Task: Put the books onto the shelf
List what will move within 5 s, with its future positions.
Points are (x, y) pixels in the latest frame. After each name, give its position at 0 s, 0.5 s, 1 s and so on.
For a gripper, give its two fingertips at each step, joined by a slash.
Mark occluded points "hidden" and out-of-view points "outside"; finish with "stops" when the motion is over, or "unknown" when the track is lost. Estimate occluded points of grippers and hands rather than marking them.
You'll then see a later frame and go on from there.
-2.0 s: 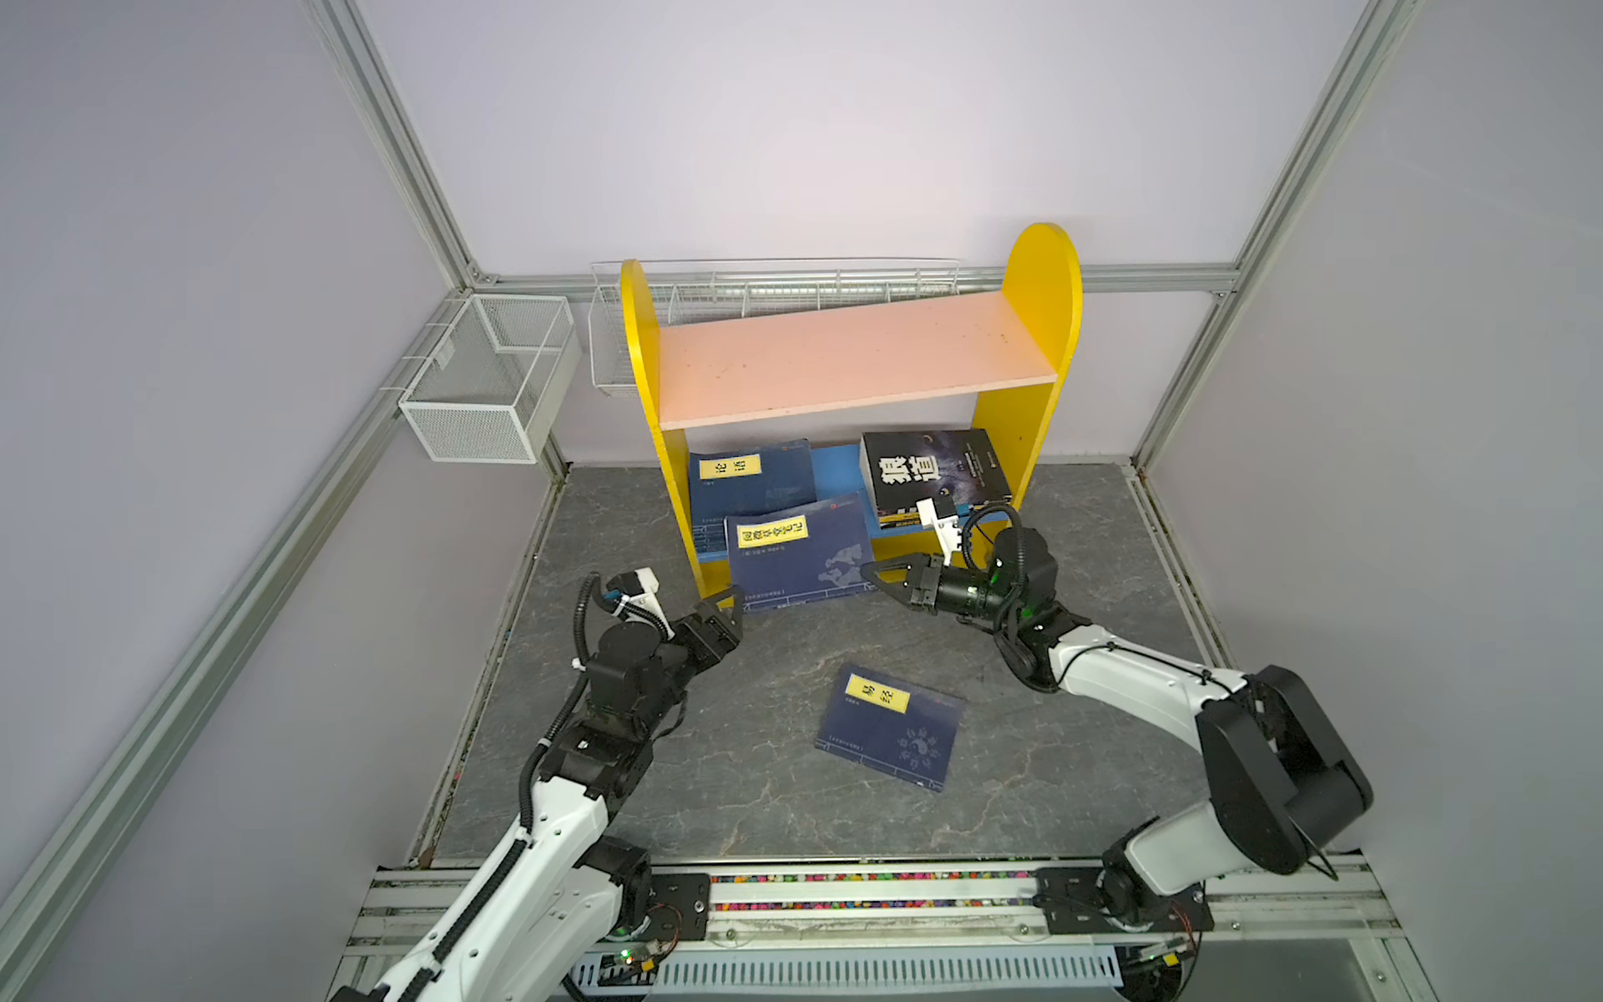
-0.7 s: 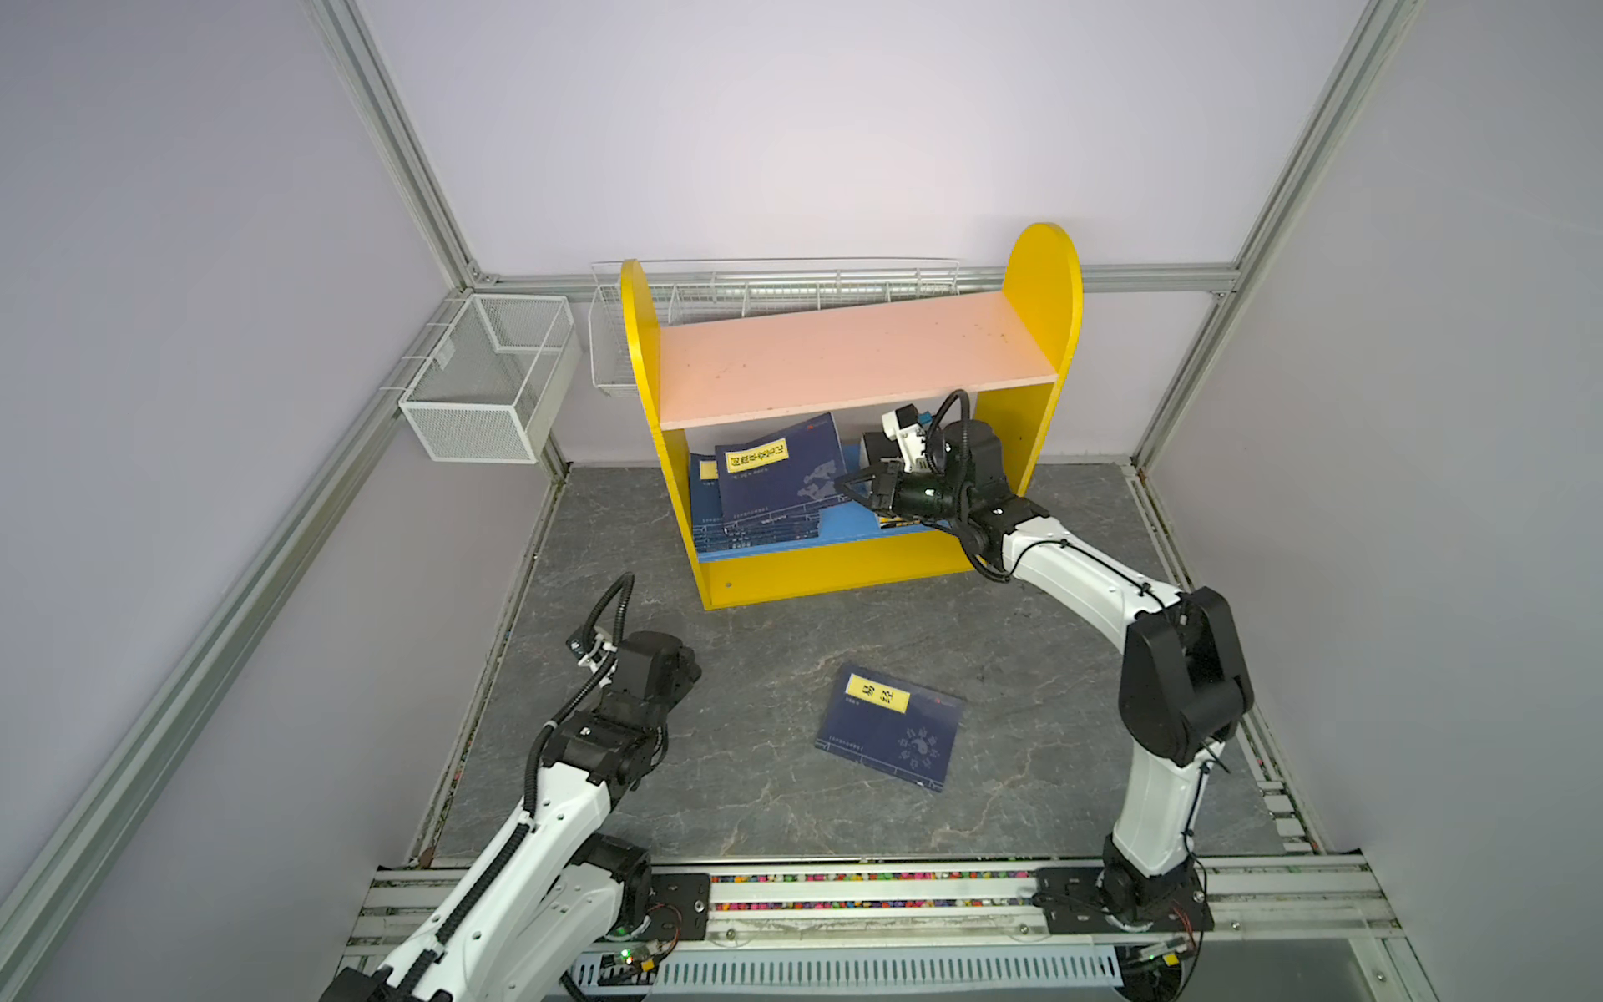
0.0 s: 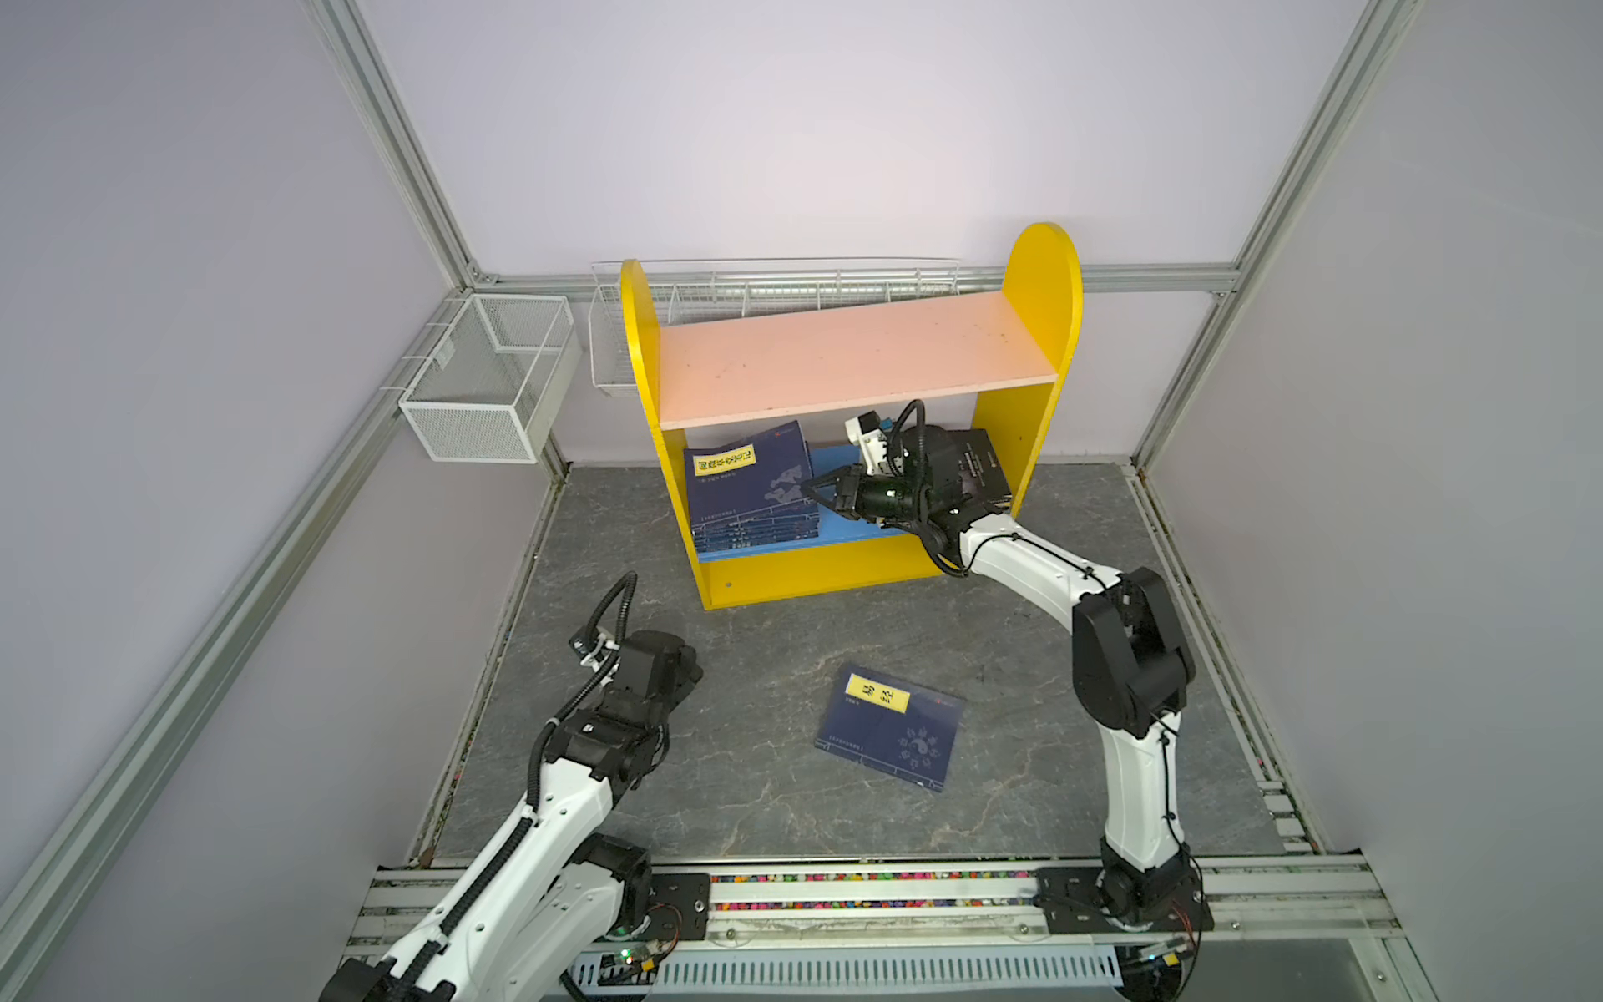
navy book with short yellow label: (889, 726) (889, 726) (889, 726) (889, 726) (889, 726) (887, 726) (882, 688) (884, 641) (866, 591) (853, 579) (841, 579)
robot's left gripper: (634, 695)/(676, 653) (634, 695)/(677, 653) (634, 695)/(676, 652) (663, 673)/(708, 642) (796, 677)/(844, 692) (818, 699)/(849, 713) (823, 695)/(847, 706) (751, 629)/(807, 626) (784, 635)/(827, 629) (801, 613)/(829, 614) (808, 605)/(812, 605)
robot's right gripper: (801, 487)/(803, 488) (789, 490)/(800, 495) (792, 491)/(822, 494) (849, 543)/(884, 537) (940, 733)/(980, 734) (920, 733)/(952, 740) (907, 673)/(916, 674) (920, 627)/(922, 628) (913, 567)/(914, 568) (898, 572)/(899, 573) (904, 582)/(919, 587)

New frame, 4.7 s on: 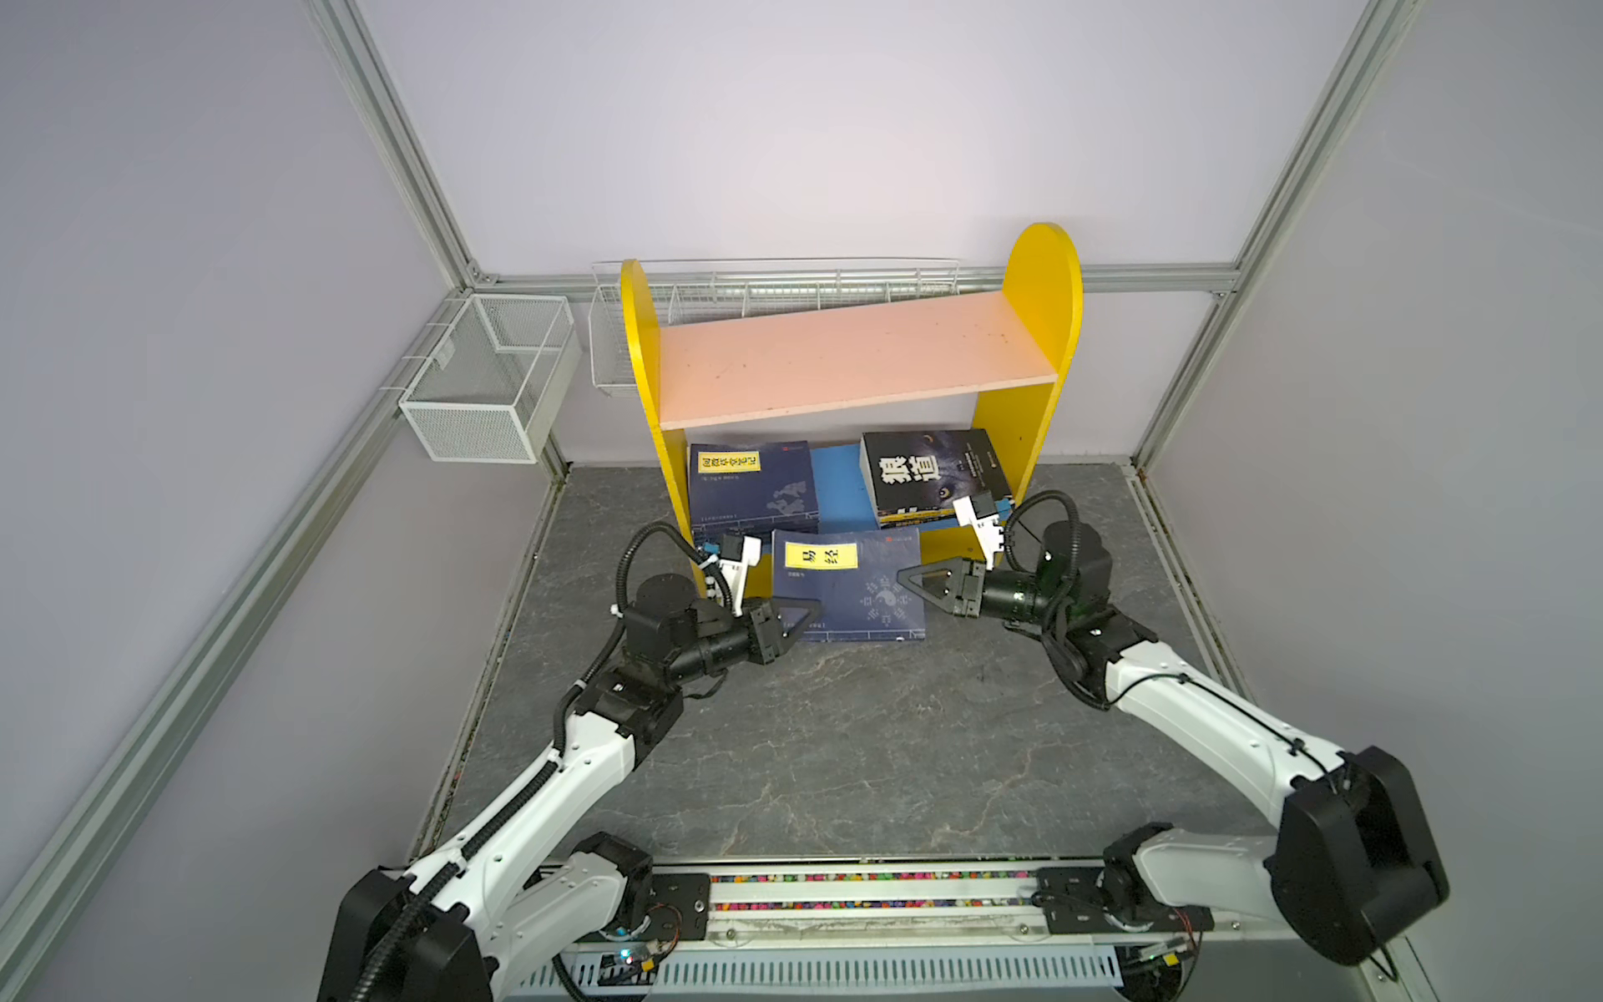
navy book with short yellow label: (849, 584) (835, 576) (821, 564) (809, 557) (799, 544) (784, 483) (763, 466) (746, 468) (750, 474) (753, 479) (756, 490)
robot's left gripper: (812, 607)/(819, 607) (802, 600)/(806, 600) (793, 590)/(797, 590) (786, 585)/(789, 586) (754, 588)/(785, 580) (636, 653)/(678, 607) (628, 677)/(671, 627) stops
robot's right gripper: (896, 577)/(897, 578) (905, 585)/(922, 589) (879, 587)/(888, 588) (869, 578)/(873, 579) (864, 570)/(865, 570) (849, 496)/(851, 497) (817, 478)/(820, 480) (801, 484)/(803, 485) (798, 488)/(800, 489) (790, 492)/(807, 496) (794, 488)/(822, 490)

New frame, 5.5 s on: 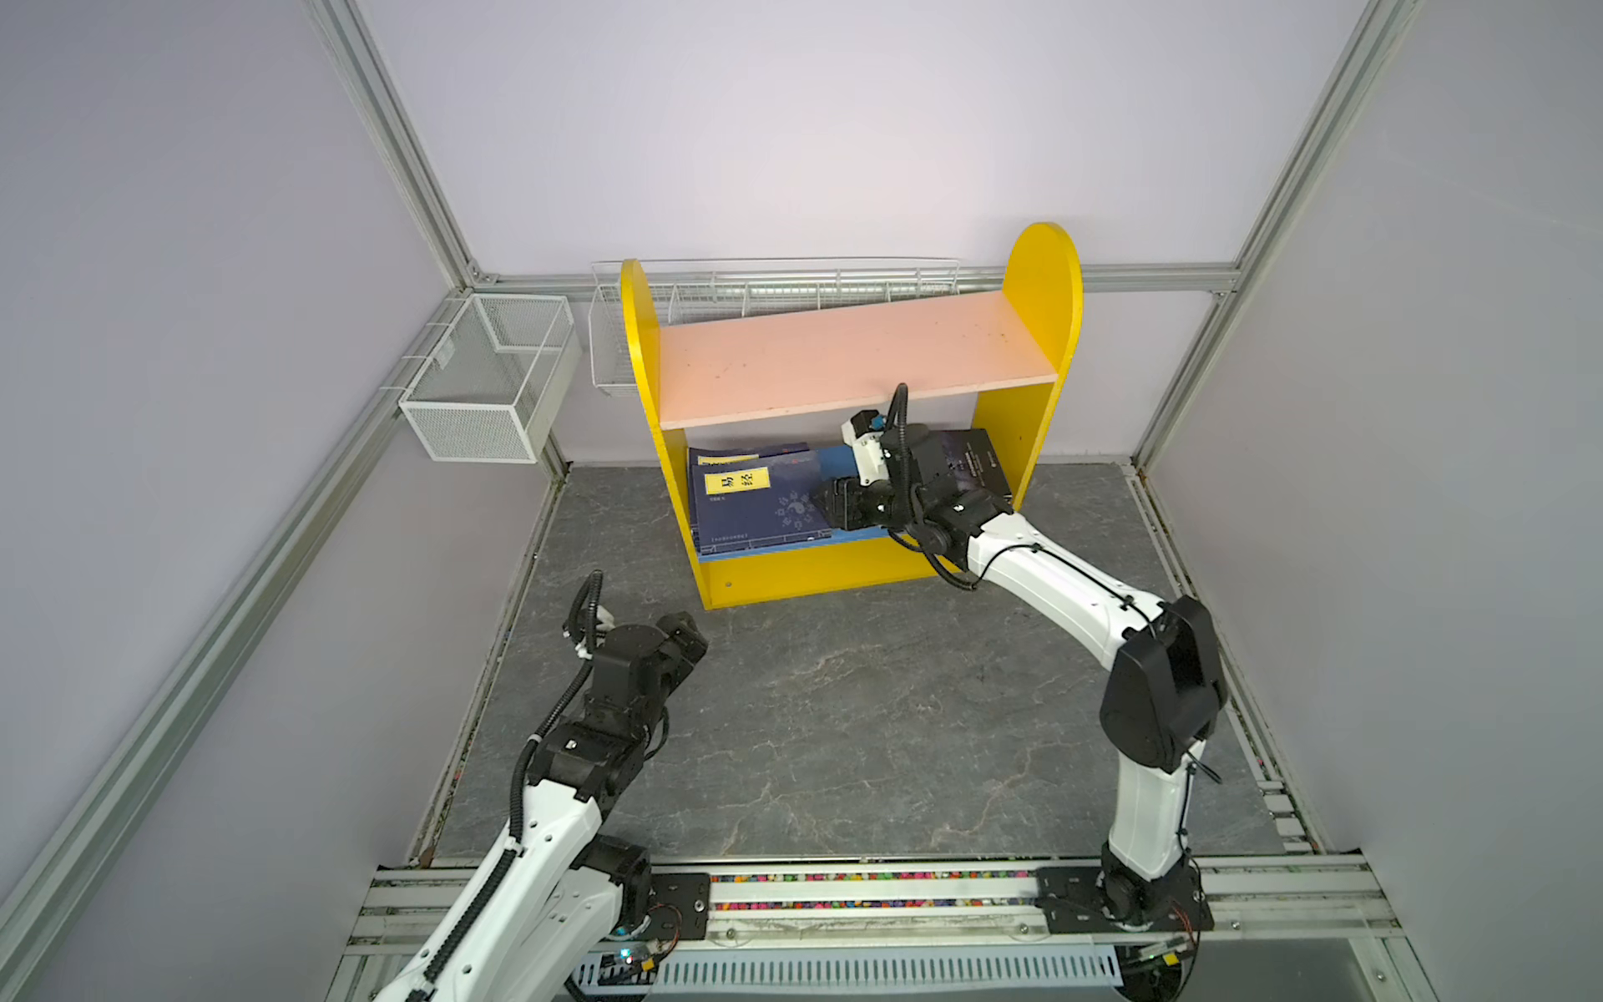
navy book with short yellow label: (764, 501) (772, 559) (761, 676) (761, 676) (762, 674) (772, 661) (811, 624) (809, 628) (811, 616) (803, 607) (808, 590)
robot's left gripper: (645, 664)/(687, 618) (658, 653)/(699, 611) (662, 661)/(705, 624) (680, 701)/(724, 678) (702, 688)/(720, 680) (707, 684)/(722, 677) (725, 622)/(763, 592) (756, 611)/(785, 577) (761, 617)/(784, 589) (769, 611)/(783, 593) (780, 605)/(783, 601)
robot's right gripper: (811, 496)/(842, 491) (833, 561)/(863, 548) (852, 633)/(882, 620) (820, 686)/(848, 671) (801, 677)/(822, 670) (813, 658)/(815, 657) (855, 621)/(857, 619) (842, 635)/(844, 632) (827, 627)/(829, 624) (820, 637)/(821, 634) (809, 635)/(810, 630)

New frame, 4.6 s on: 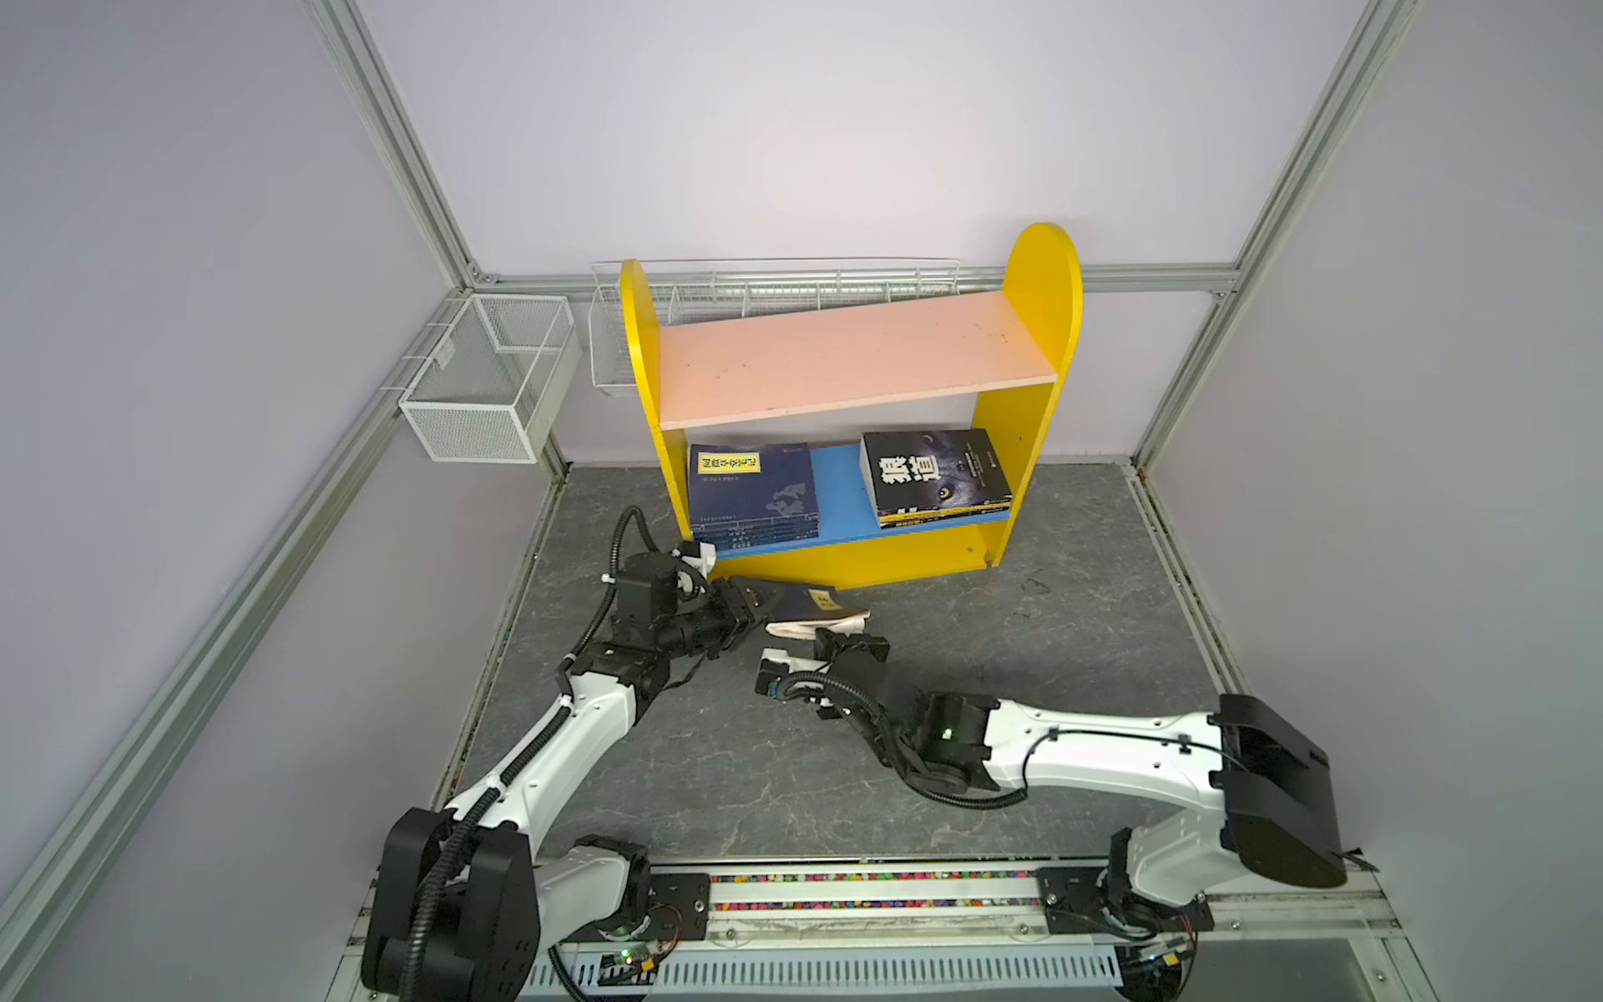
navy book with short yellow label: (801, 606) (810, 592) (829, 609) (809, 524) (784, 501) (784, 495) (781, 498) (784, 500) (798, 517) (812, 563) (802, 574)
robot's left gripper: (770, 611)/(784, 593) (780, 605)/(783, 601) (801, 612)/(803, 610) (783, 543)/(785, 541) (763, 525)/(764, 522) (768, 514)/(768, 512) (765, 520)/(765, 518) (765, 524)/(766, 522) (739, 552)/(753, 535) (741, 588)/(767, 575) (770, 581)/(772, 581)
robot's right gripper: (817, 635)/(819, 632) (808, 640)/(812, 625) (946, 606)/(999, 591) (876, 640)/(905, 619) (812, 604)/(833, 586) (789, 560)/(802, 555) (805, 552)/(821, 552) (803, 544)/(812, 545) (835, 542)/(837, 542) (867, 595)/(867, 594) (869, 615)/(871, 612)

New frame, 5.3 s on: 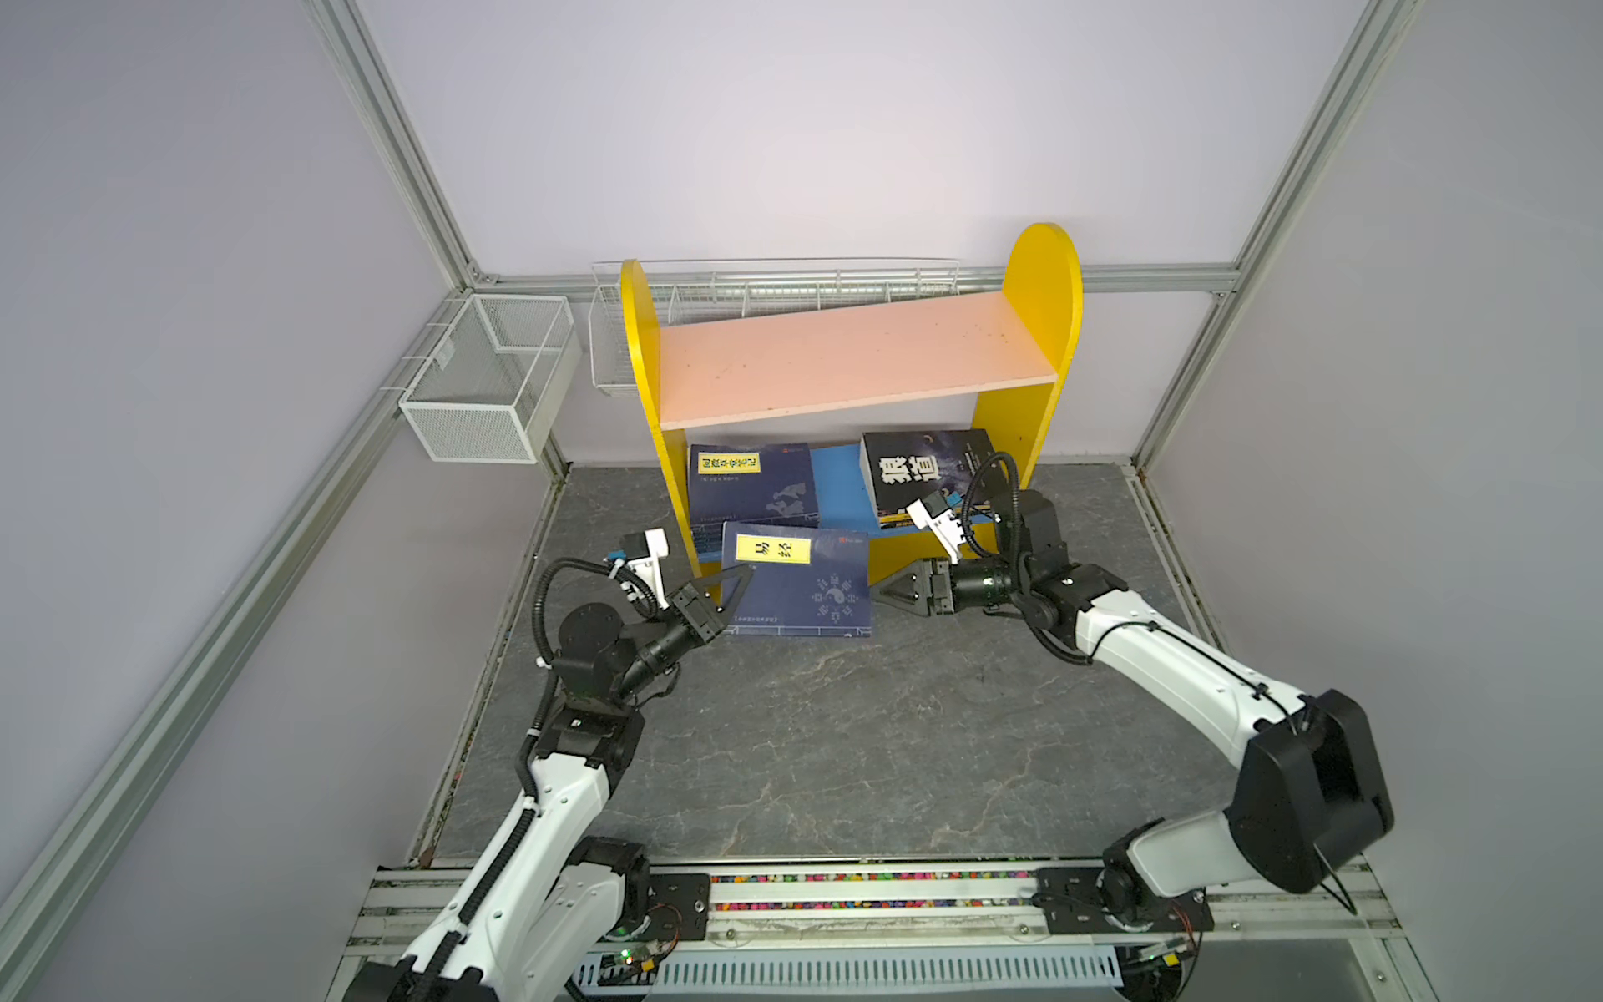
navy book with short yellow label: (797, 581) (784, 556) (779, 536) (779, 466) (756, 471) stops
robot's left gripper: (745, 572)/(747, 570) (732, 551)/(733, 550) (719, 563)/(730, 547) (650, 626)/(668, 593) (646, 659)/(665, 623) (647, 662)/(666, 626) (651, 669)/(669, 632) (653, 667)/(671, 631) (666, 648)/(683, 615) (679, 620)/(695, 591) (689, 606)/(706, 579)
robot's right gripper: (869, 593)/(883, 591) (844, 578)/(850, 577) (843, 555)/(845, 556) (837, 490)/(839, 491) (811, 489)/(814, 490) (797, 480)/(800, 482) (784, 489)/(801, 490) (794, 487)/(806, 486) (790, 480)/(795, 481) stops

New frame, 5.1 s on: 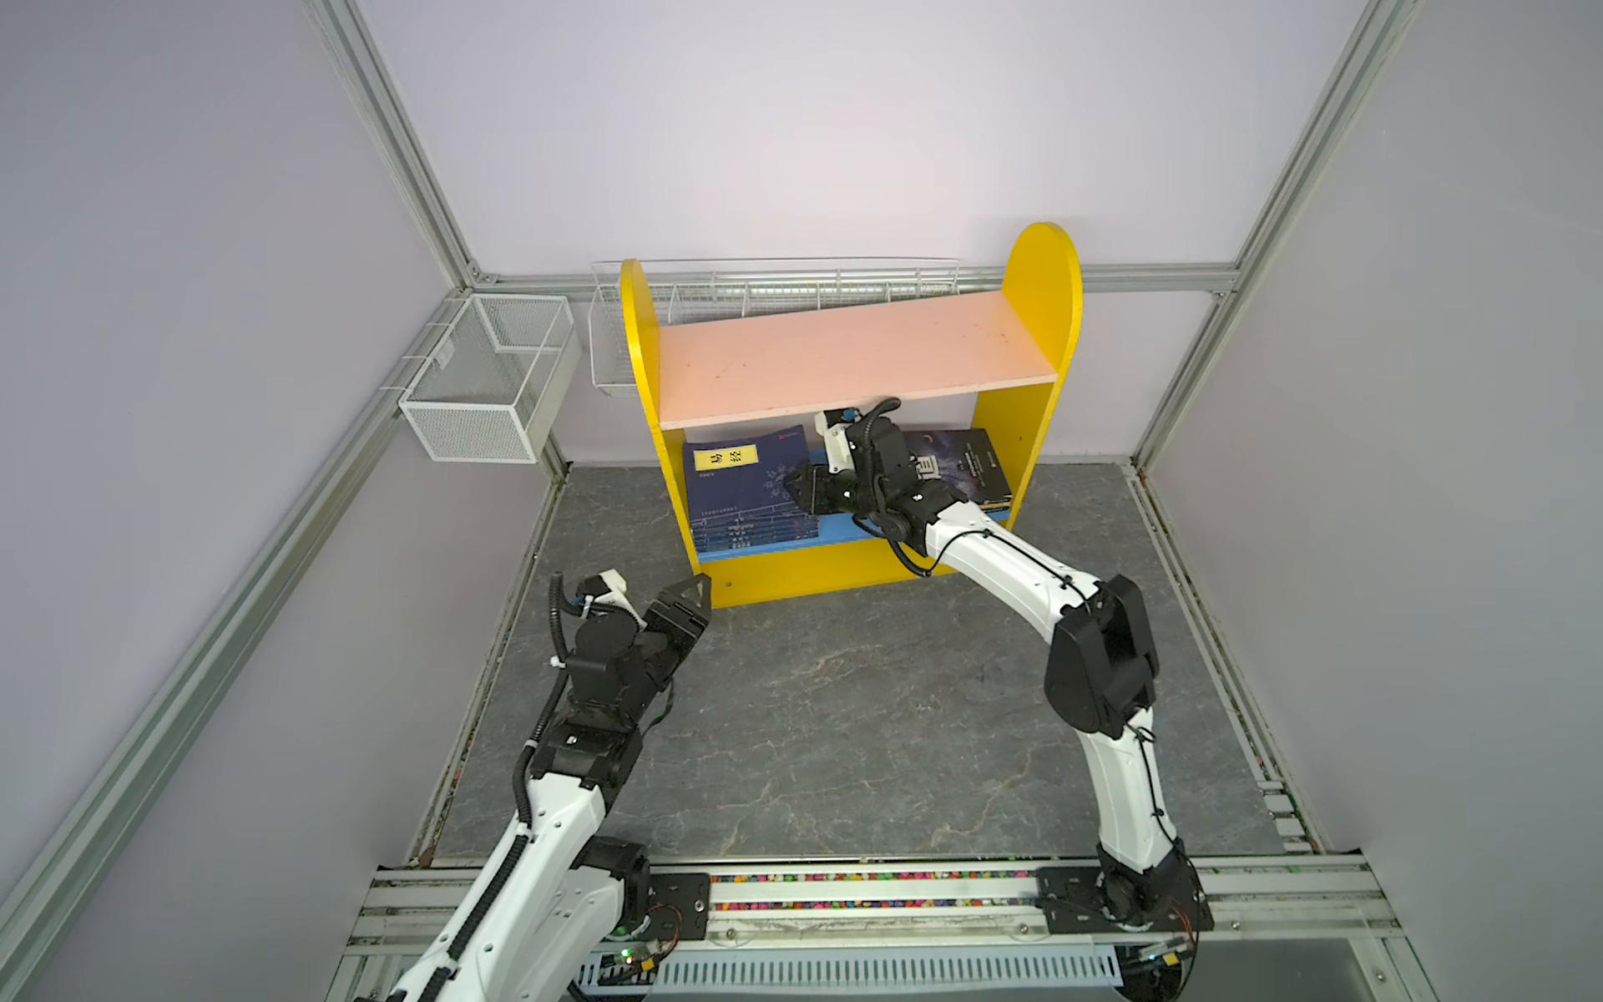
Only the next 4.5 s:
robot's left gripper: (688, 606)/(706, 579) (689, 611)/(706, 584) (689, 612)/(706, 585) (689, 615)/(706, 588) (690, 621)/(708, 594) (695, 618)/(712, 592) (732, 542)/(735, 540) (738, 511)/(741, 509) (729, 504)/(731, 502) (724, 507)/(727, 505)

